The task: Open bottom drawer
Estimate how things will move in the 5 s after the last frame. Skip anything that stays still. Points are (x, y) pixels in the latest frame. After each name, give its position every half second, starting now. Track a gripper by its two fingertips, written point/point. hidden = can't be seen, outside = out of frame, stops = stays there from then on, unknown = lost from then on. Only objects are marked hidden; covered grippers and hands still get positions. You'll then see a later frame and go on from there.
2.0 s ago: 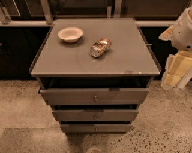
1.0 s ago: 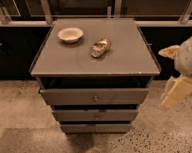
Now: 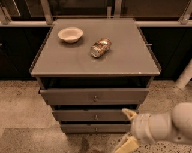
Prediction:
white gripper with yellow fingers: (122, 110)/(113, 152) (123, 116)/(114, 152) (124, 121)/(112, 152) (123, 121)/(109, 152) (123, 120)/(108, 149) (125, 122)/(109, 149) (123, 128)/(108, 152) (120, 133)/(105, 152) (118, 137)/(103, 152) (118, 129)/(103, 146) (119, 122)/(104, 140)

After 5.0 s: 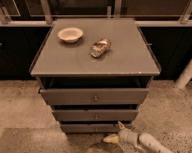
gray wooden drawer with knob: (96, 124) (96, 124) (96, 124) (96, 124) (96, 124) (96, 125) (96, 128) (96, 132) (96, 137) stops
white gripper with yellow fingers: (119, 122)/(104, 140) (118, 122)/(104, 139) (117, 121)/(102, 137) (115, 120)/(101, 135) (114, 118)/(100, 132) (114, 120)/(100, 134) (116, 123)/(102, 139) (118, 130)/(105, 147) (120, 138)/(106, 152) (120, 139)/(106, 152) (121, 140)/(107, 152)

